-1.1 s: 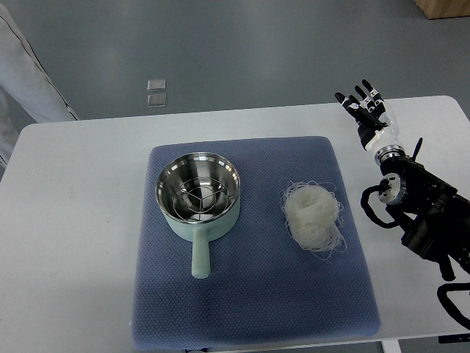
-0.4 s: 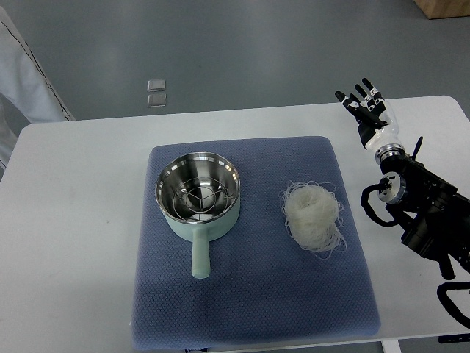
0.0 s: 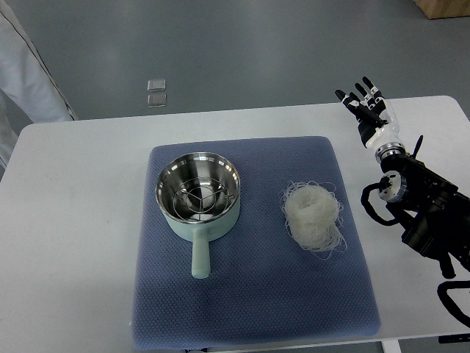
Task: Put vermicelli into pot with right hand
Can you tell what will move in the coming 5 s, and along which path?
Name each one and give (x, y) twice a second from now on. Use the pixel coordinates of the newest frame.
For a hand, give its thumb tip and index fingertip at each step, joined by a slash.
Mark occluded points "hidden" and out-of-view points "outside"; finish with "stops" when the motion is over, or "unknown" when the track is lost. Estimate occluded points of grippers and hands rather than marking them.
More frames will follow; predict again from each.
white vermicelli bundle: (313, 217) (313, 217) (313, 217) (313, 217) (313, 217) (313, 217) (313, 217) (312, 219) (311, 222) (308, 222) (299, 197)
right robot hand: (337, 92)/(365, 78) (341, 91)/(369, 77) (342, 97)/(360, 68) (342, 104)/(347, 58) (349, 135)/(330, 86) (360, 193)/(308, 162) (344, 214)/(291, 188) (333, 223)/(285, 200) (326, 225)/(285, 210) (318, 223)/(284, 212) (308, 192)/(279, 178)

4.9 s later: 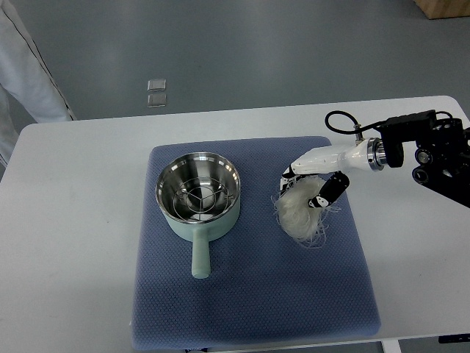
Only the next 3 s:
white vermicelli bundle: (302, 208) (288, 150) (243, 166) (198, 183) (202, 193) stops
right robot hand: (311, 204)/(281, 190) (297, 143)/(268, 127) (250, 158)/(222, 144) (202, 174)/(175, 160) (211, 176)/(159, 137) (219, 77)/(211, 13) (304, 60)/(329, 37)

